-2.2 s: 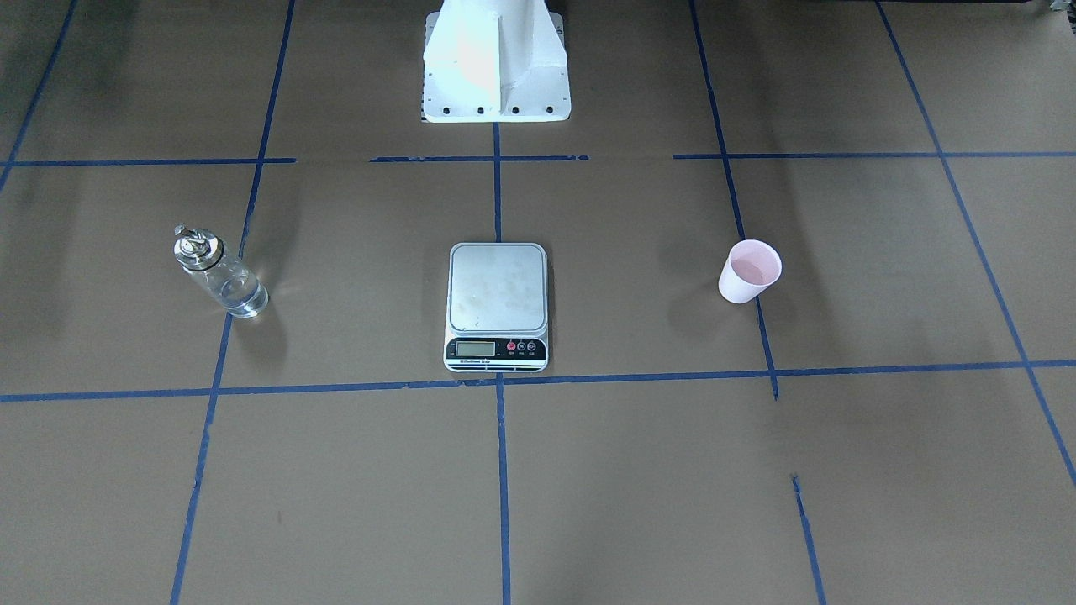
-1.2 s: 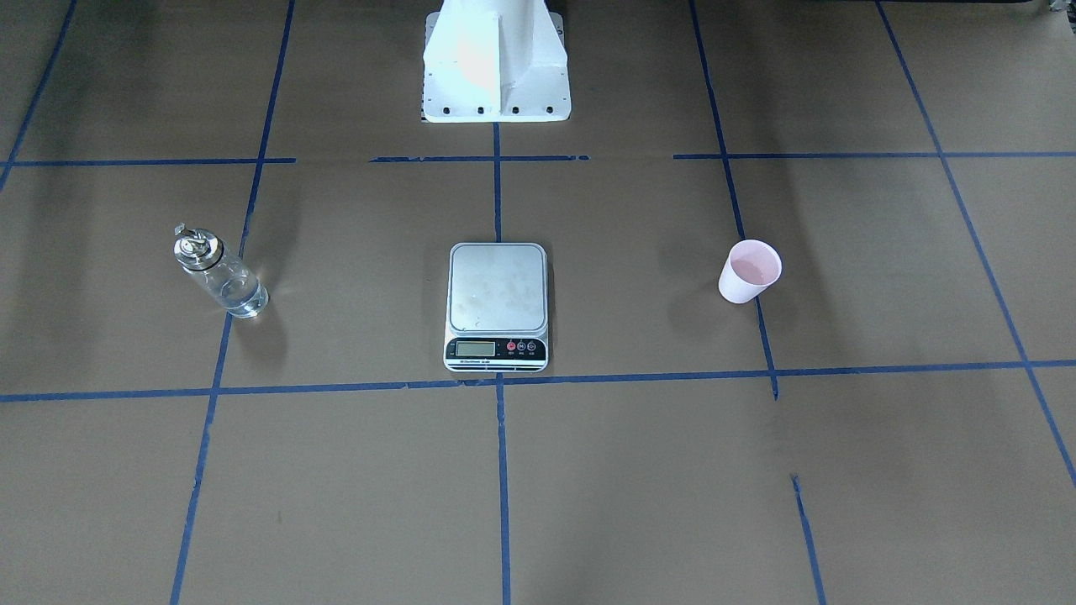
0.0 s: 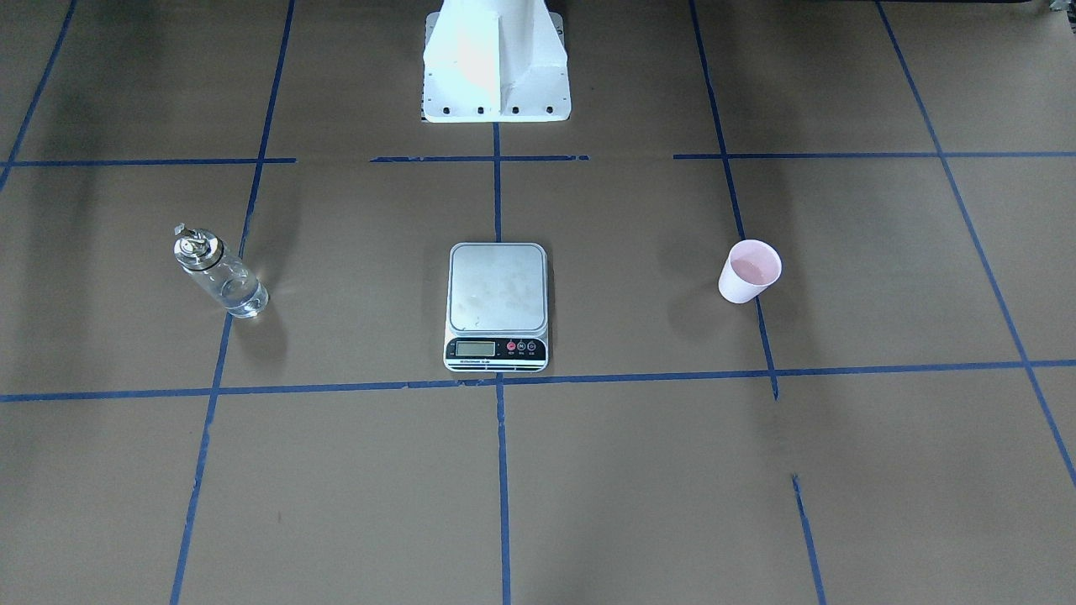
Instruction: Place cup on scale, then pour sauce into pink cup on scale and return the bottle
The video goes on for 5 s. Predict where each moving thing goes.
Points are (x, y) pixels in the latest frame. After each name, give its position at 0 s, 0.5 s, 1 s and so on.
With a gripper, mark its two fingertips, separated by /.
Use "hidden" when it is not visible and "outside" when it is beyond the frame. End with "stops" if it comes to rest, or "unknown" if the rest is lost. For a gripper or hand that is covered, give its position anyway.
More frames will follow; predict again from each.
pink cup: (750, 271) (750, 271) (750, 271) (750, 271) (750, 271) (750, 271) (750, 271) (747, 270) (742, 269) (696, 267) (620, 264)
robot's left gripper: outside outside outside/(1017, 227) (934, 257)/(869, 239) (847, 260)/(811, 259) (817, 260)/(789, 259) (801, 258)/(777, 257) (793, 258)/(770, 257) (775, 263)/(767, 263) (758, 261)/(757, 261) (668, 254)/(666, 254)

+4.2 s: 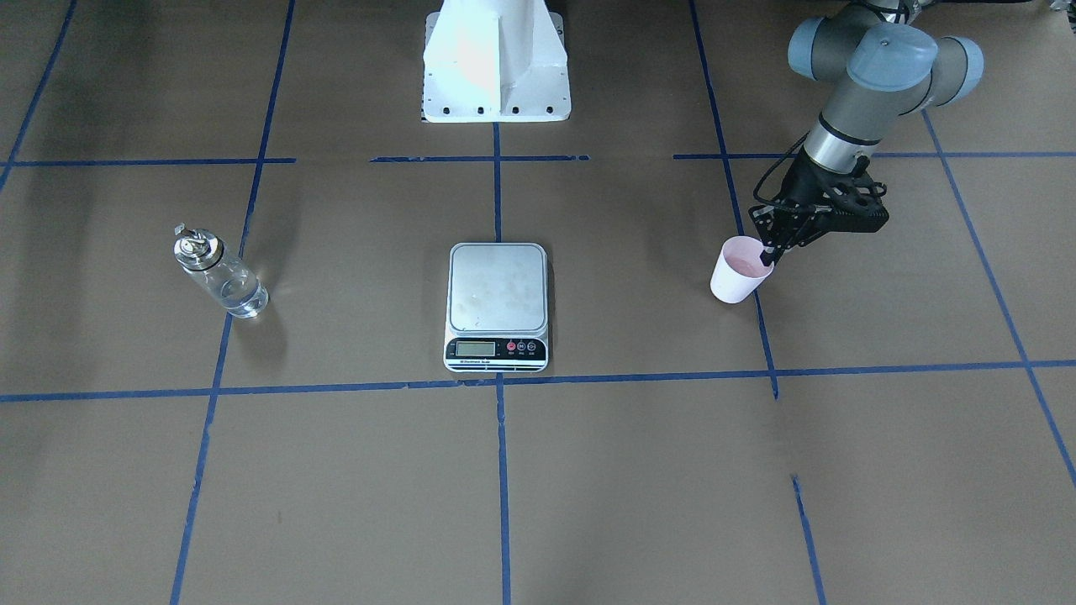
pink cup: (740, 269) (664, 266) (588, 262) (513, 259) stops
robot's left gripper: (769, 265)/(767, 265) (731, 258)/(729, 258) (611, 259)/(609, 259) (541, 251)/(539, 251) (534, 245)/(528, 245) (538, 250)/(527, 250) (551, 240)/(527, 238) (694, 232)/(626, 217) (977, 277)/(890, 255) outside outside
robot's right gripper: outside outside outside outside outside outside outside outside (28, 163)/outside (189, 142)/(124, 154) (243, 157)/(177, 163)

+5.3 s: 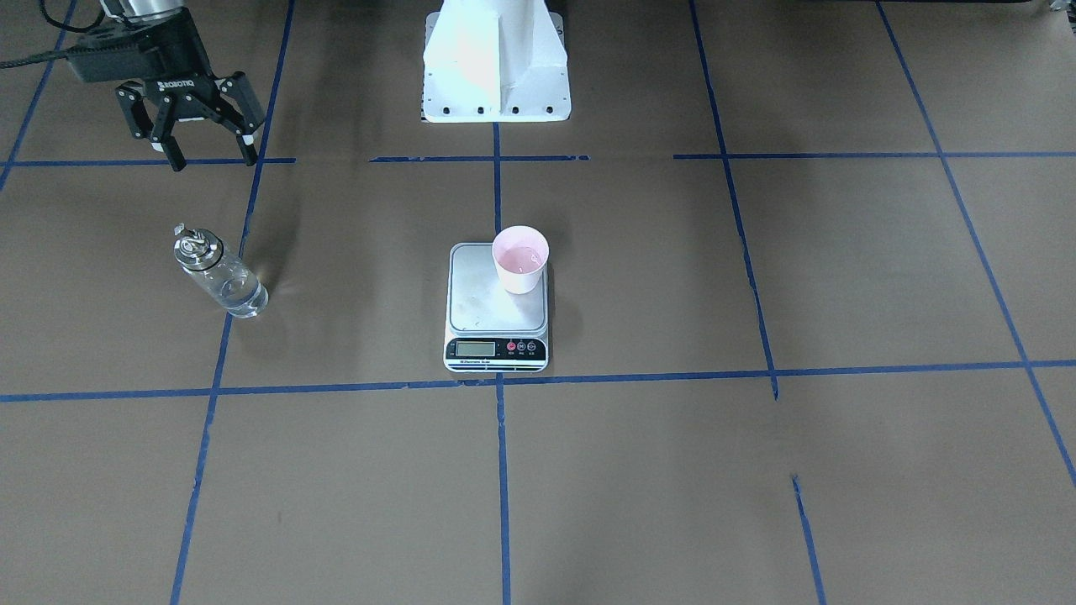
clear glass bottle with metal spout: (220, 274) (220, 274) (220, 274) (220, 274) (220, 274) (220, 274) (222, 277) (225, 278) (231, 275) (278, 257) (332, 237)
robot's right gripper: (265, 184)/(200, 188) (257, 223)/(193, 225) (260, 250)/(197, 249) (256, 258)/(192, 257) (250, 268)/(185, 266) (258, 280)/(193, 277) (261, 291)/(200, 288) (247, 299)/(200, 296) (297, 284)/(249, 284) (386, 259)/(336, 257) (397, 247)/(348, 242)

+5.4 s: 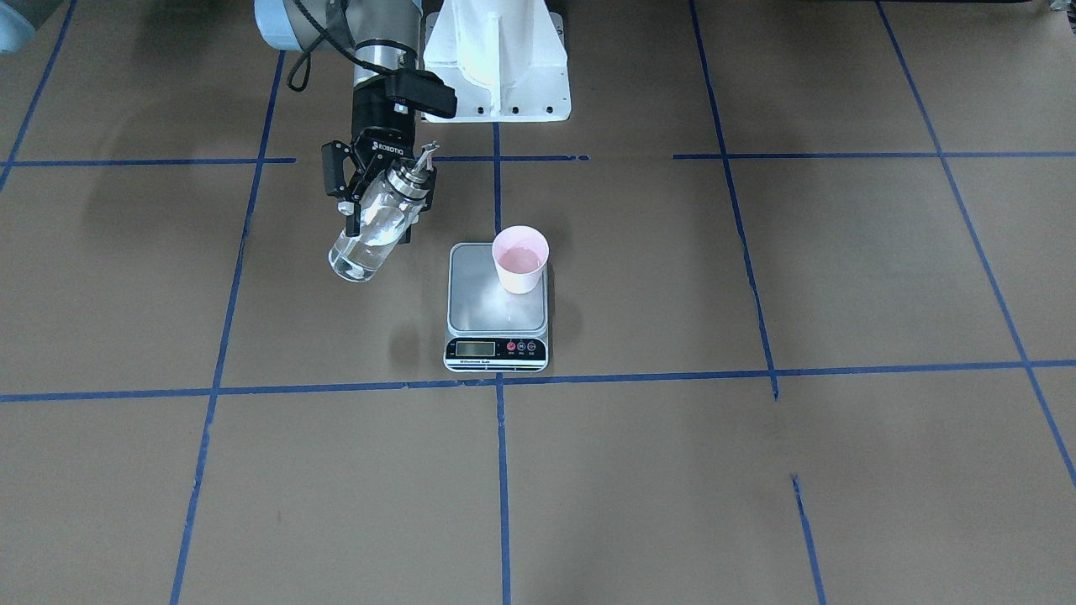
clear glass bottle with metal spout: (380, 220) (380, 223) (383, 236) (389, 255) (394, 271) (396, 275) (398, 280) (398, 279) (396, 276) (396, 272) (397, 267)
robot's right gripper: (399, 242)/(356, 235) (400, 241)/(358, 234) (390, 256)/(351, 247) (393, 285)/(359, 272) (397, 296)/(367, 277) (395, 301)/(368, 276) (399, 308)/(376, 281) (397, 309)/(377, 279) (395, 306)/(377, 273) (397, 300)/(380, 264) (397, 296)/(384, 259)

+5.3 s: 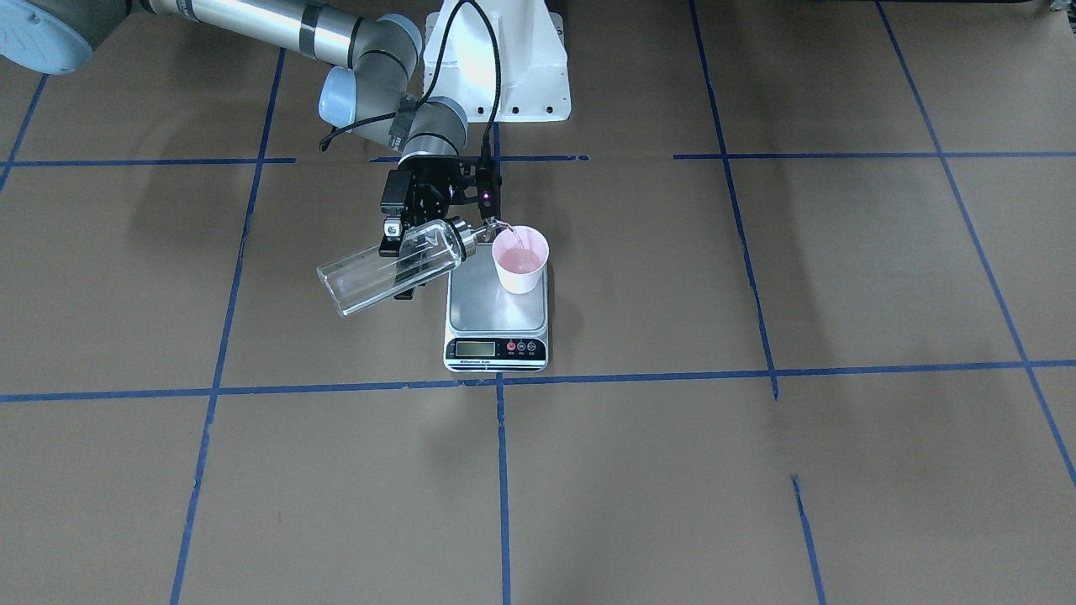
clear glass bottle with metal spout: (398, 264) (398, 264) (398, 264) (398, 264) (397, 262) (396, 260) (408, 251) (431, 237) (454, 223) (436, 226) (388, 243)
robot's right gripper: (396, 295)/(384, 257) (396, 294)/(384, 255) (397, 294)/(385, 255) (397, 294)/(385, 255) (397, 293)/(385, 253) (397, 291)/(383, 251) (401, 286)/(380, 250) (435, 267)/(403, 243) (472, 239)/(431, 229) (471, 245)/(429, 246) (433, 259)/(388, 264)

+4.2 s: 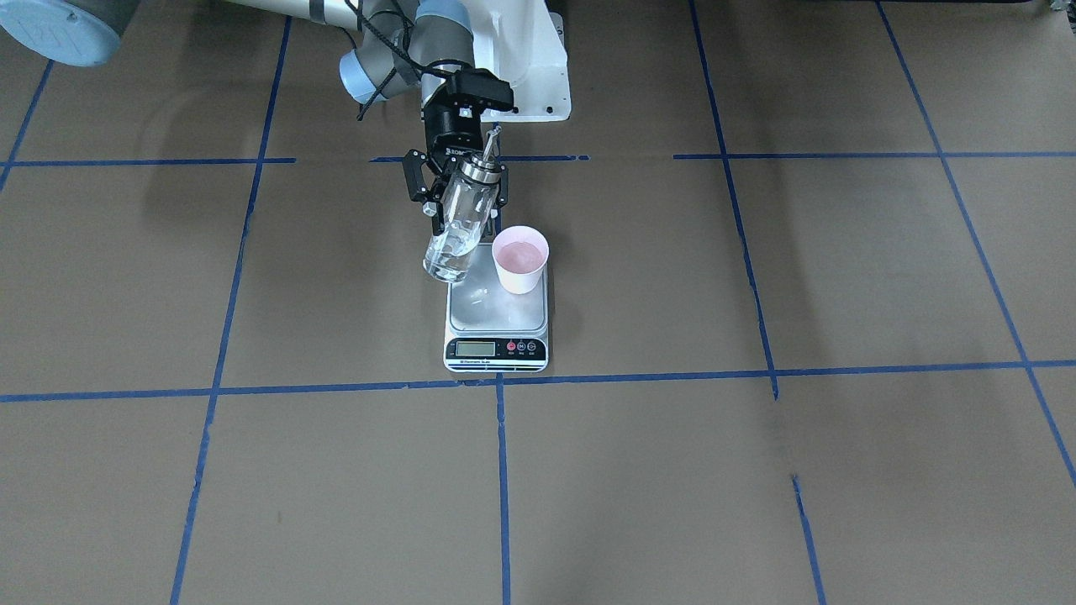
clear glass bottle with metal spout: (464, 217) (416, 233) (368, 250) (309, 267) (264, 277) (246, 280) (234, 283) stops
robot's right gripper: (481, 238)/(438, 234) (454, 249)/(411, 252) (397, 273)/(351, 277) (310, 289)/(262, 292) (280, 298)/(233, 300) (268, 301)/(222, 301) (257, 301)/(211, 301) (255, 301)/(209, 301) (255, 301)/(208, 301) (264, 296)/(199, 295) (268, 289)/(202, 290)

